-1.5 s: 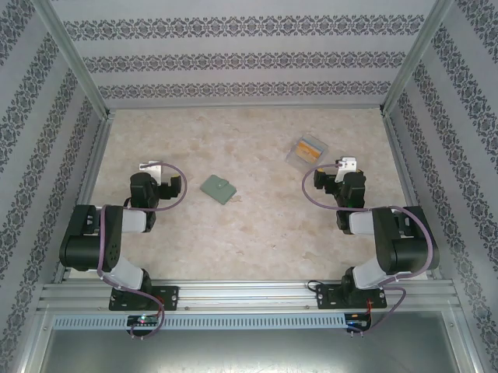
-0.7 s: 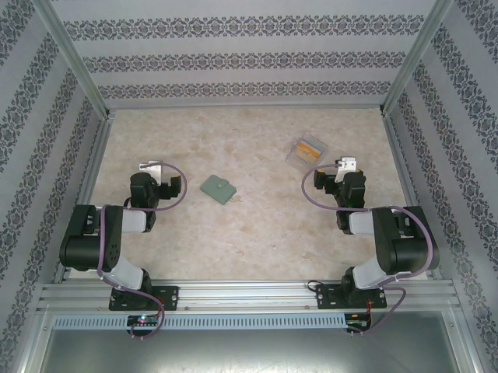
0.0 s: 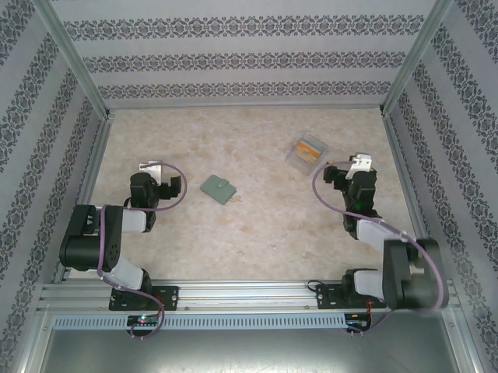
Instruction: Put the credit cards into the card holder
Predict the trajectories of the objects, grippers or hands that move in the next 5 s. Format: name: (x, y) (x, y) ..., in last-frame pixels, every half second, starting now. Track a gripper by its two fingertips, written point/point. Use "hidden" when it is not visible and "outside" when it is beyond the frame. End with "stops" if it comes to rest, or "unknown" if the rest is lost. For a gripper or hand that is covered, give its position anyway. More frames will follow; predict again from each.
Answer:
green card holder wallet: (219, 189) (219, 189) (219, 189) (217, 189) (214, 190) (217, 190) (221, 191) (225, 189) (230, 192) (235, 198) (237, 199)
robot's left gripper: (149, 175)/(175, 176) (126, 158)/(150, 144) (175, 194)/(190, 180) (196, 198)/(206, 187) (202, 194)/(209, 187) (208, 186)/(208, 186) (215, 187)/(215, 187) (217, 183)/(217, 183) (221, 185)/(221, 185) (216, 195)/(228, 185) (218, 195)/(233, 181)
robot's right gripper: (334, 162)/(361, 166) (321, 156)/(343, 164) (240, 176)/(256, 174) (226, 183)/(237, 182) (218, 197)/(225, 197) (221, 194)/(228, 196) (221, 192)/(232, 190) (226, 188)/(235, 187) (240, 186)/(240, 186) (257, 194)/(258, 194) (248, 185)/(248, 185)

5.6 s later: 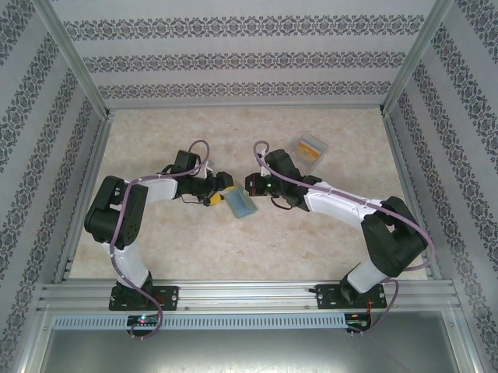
green card holder wallet: (240, 200) (245, 200) (254, 197) stops
robot's left gripper: (224, 197)/(235, 187) (224, 200)/(237, 189) (229, 201)/(239, 194) (239, 195)/(240, 194) (242, 191)/(242, 191) (244, 190)/(245, 190) (246, 195)/(252, 192) (244, 196)/(254, 192) (247, 192)/(247, 192) (246, 193)/(247, 192) (242, 195)/(247, 192)
robot's right gripper: (246, 183)/(246, 183) (270, 191)/(270, 191) (283, 196)/(283, 197) (283, 201)/(284, 201) (277, 198)/(285, 201) (275, 190)/(283, 191) (263, 198)/(267, 199) (263, 198)/(267, 199) (263, 197)/(269, 198) (271, 189)/(280, 191) (256, 200)/(263, 201)

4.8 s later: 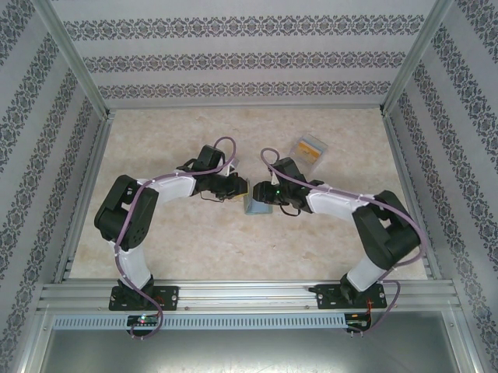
robot's left gripper: (247, 193)/(249, 192) (234, 198)/(248, 190) (236, 195)/(240, 192) (237, 192)/(237, 192) (237, 192)/(238, 191) (236, 192)/(242, 188) (239, 190)/(239, 190) stops
robot's right gripper: (256, 193)/(265, 195) (254, 199)/(262, 200) (253, 197)/(260, 198) (254, 196)/(261, 197) (258, 197)/(267, 200) (254, 193)/(263, 195) (254, 195)/(262, 197) (253, 194)/(263, 196) (242, 196)/(255, 197) (245, 196)/(258, 198) (259, 198)/(272, 201)

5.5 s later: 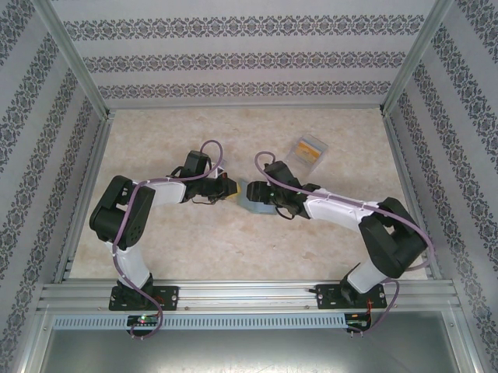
robot's left gripper: (240, 191)/(240, 191) (240, 191)/(240, 191) (240, 192)/(240, 191) (240, 192)/(240, 192) (240, 192)/(240, 192) (239, 196)/(240, 195) (236, 196)/(239, 195) (236, 197)/(239, 194) (234, 197)/(238, 193) (230, 196)/(239, 186) (227, 197)/(233, 192)
robot's right gripper: (251, 191)/(266, 193) (242, 200)/(259, 201) (240, 198)/(256, 199) (244, 202)/(259, 203) (257, 201)/(269, 203) (262, 200)/(275, 202) (258, 199)/(270, 202) (250, 198)/(263, 200) (242, 194)/(255, 197) (235, 193)/(248, 196) (239, 194)/(253, 197)

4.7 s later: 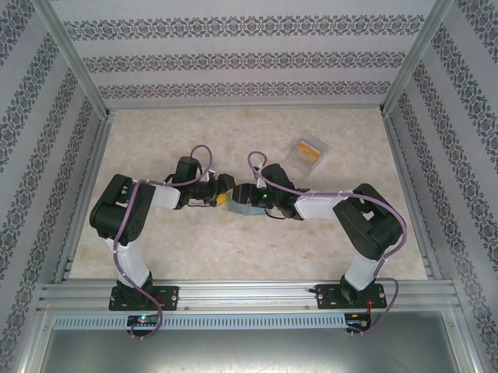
clear plastic card box: (307, 153) (307, 153) (307, 153) (307, 153) (307, 153) (307, 156) (303, 160) (301, 160) (299, 161) (297, 164) (299, 166)
teal credit card: (313, 144) (313, 144) hidden hidden (313, 144) hidden hidden hidden (305, 153) (305, 153) (311, 152)
robot's left gripper: (230, 196)/(238, 186) (225, 197)/(232, 191) (212, 194)/(225, 186) (207, 197)/(221, 190) (202, 194)/(218, 187) (203, 197)/(219, 191) (206, 196)/(221, 191) (207, 197)/(222, 191) (207, 197)/(222, 191) (207, 197)/(222, 191) (207, 183)/(224, 176)
robot's right gripper: (233, 194)/(246, 196) (248, 195)/(262, 198) (285, 166)/(304, 169) (310, 151)/(327, 147) (306, 139)/(320, 135) (302, 151)/(315, 148) (299, 155)/(310, 154) (299, 155)/(308, 154) (300, 150)/(308, 149) (303, 150)/(305, 150) (313, 152)/(313, 152)

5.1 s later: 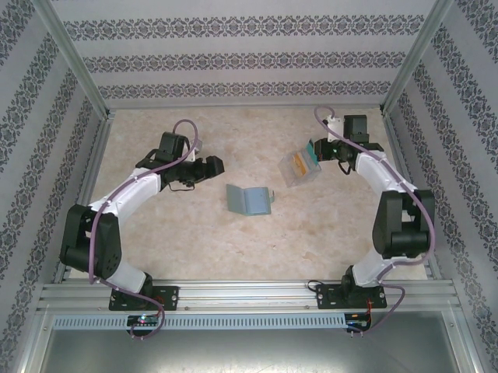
teal credit card: (313, 152) (301, 152) hidden hidden hidden hidden hidden (253, 187) (252, 196) (250, 198) (248, 199)
robot's left gripper: (207, 177)/(224, 171) (219, 168)/(232, 156) (232, 172)/(241, 161) (241, 174)/(247, 167) (241, 174)/(241, 174) (244, 175)/(244, 175) (253, 177)/(253, 177) (227, 180)/(247, 175) (203, 205)/(225, 201) (205, 206)/(218, 205) (205, 207)/(218, 205)
robot's right gripper: (316, 148)/(316, 148) (284, 159)/(285, 159) (254, 179)/(255, 178) (246, 175)/(246, 174) (243, 183)/(251, 175) (257, 178)/(264, 177) (254, 182)/(257, 183) (255, 183)/(255, 183) (254, 199)/(254, 200) (250, 198)/(250, 198) (246, 199)/(247, 199)

